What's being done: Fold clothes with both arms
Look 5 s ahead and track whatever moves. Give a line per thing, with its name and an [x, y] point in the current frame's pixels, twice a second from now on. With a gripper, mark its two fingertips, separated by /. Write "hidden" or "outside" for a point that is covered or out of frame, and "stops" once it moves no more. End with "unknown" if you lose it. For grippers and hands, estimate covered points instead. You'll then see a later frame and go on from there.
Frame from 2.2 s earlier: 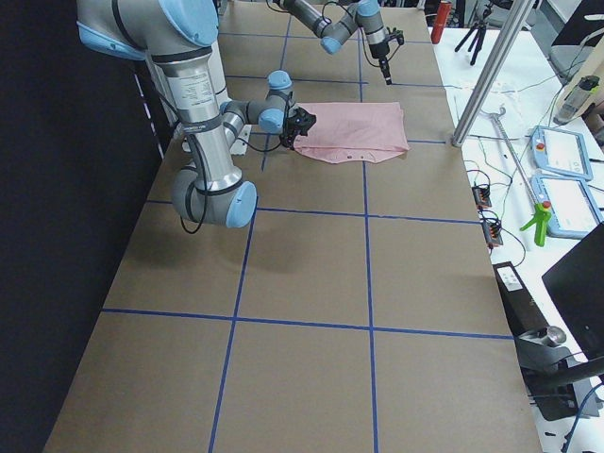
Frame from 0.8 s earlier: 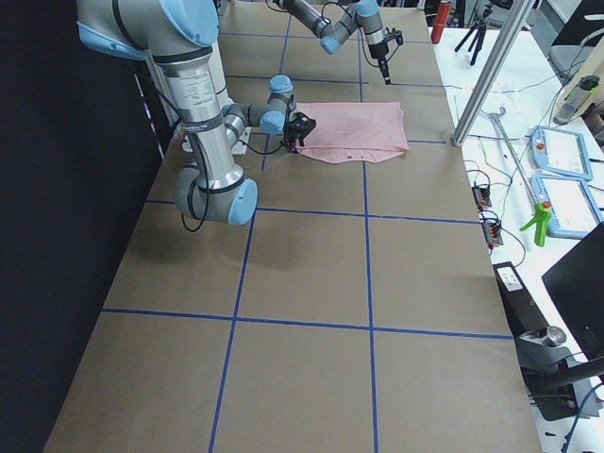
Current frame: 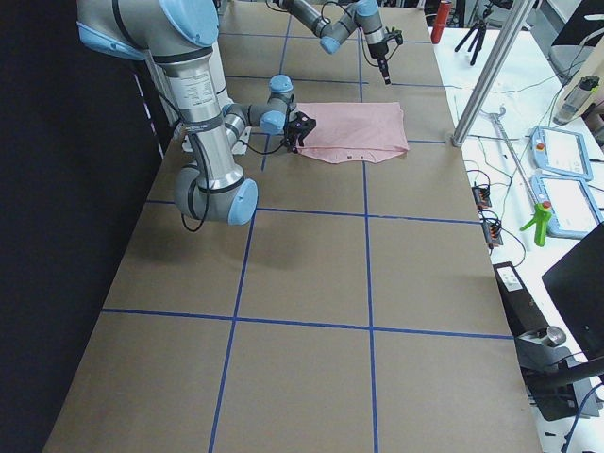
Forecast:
robot's left gripper: [388, 83]/[388, 86] [388, 83]/[388, 86] [386, 81]/[387, 83] [346, 81]/[347, 83] [304, 94]/[306, 97] [291, 101]/[294, 105] [287, 104]/[290, 109] [287, 105]/[289, 109] [288, 107]/[288, 107] [283, 93]/[283, 93] [310, 79]/[310, 79]
robot's right gripper: [302, 146]/[296, 152] [300, 148]/[300, 148] [300, 146]/[300, 146] [298, 142]/[298, 142] [296, 141]/[296, 142] [295, 142]/[295, 142] [295, 142]/[295, 142] [295, 142]/[295, 142] [295, 142]/[294, 142] [277, 139]/[276, 139] [291, 127]/[291, 127]

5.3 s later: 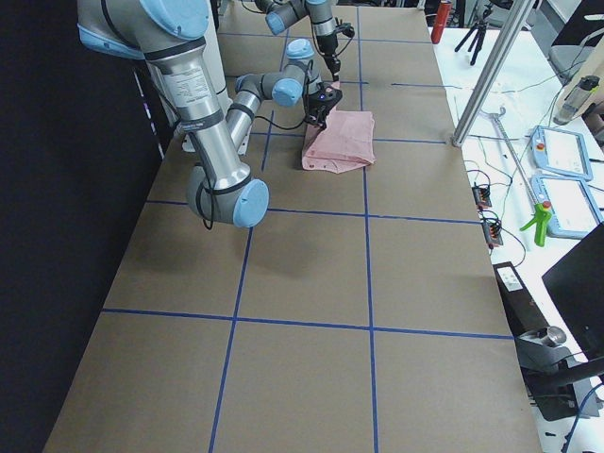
robot's left gripper: [337, 82]/[337, 82] [354, 93]/[354, 93] [363, 101]/[363, 101] [391, 93]/[393, 98] [395, 73]/[395, 82] [393, 31]/[389, 39] outside outside stops
robot's right gripper: [324, 128]/[324, 129] [350, 132]/[350, 133] [363, 142]/[362, 143] [402, 154]/[396, 165] [413, 167]/[406, 186] [416, 219]/[413, 244] [391, 277]/[391, 310] [345, 288]/[344, 321] [338, 286]/[338, 319] [347, 278]/[348, 311] [349, 265]/[350, 298]

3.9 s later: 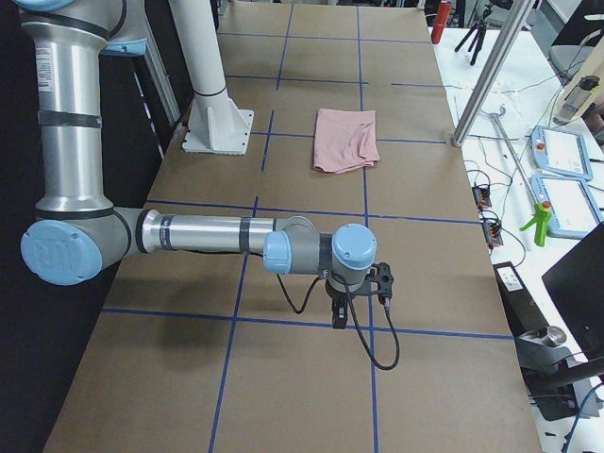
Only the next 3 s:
robot's right gripper: [337, 287]/[337, 320] [347, 278]/[347, 312] [349, 266]/[350, 300] [349, 259]/[352, 292] [349, 261]/[352, 294] stops

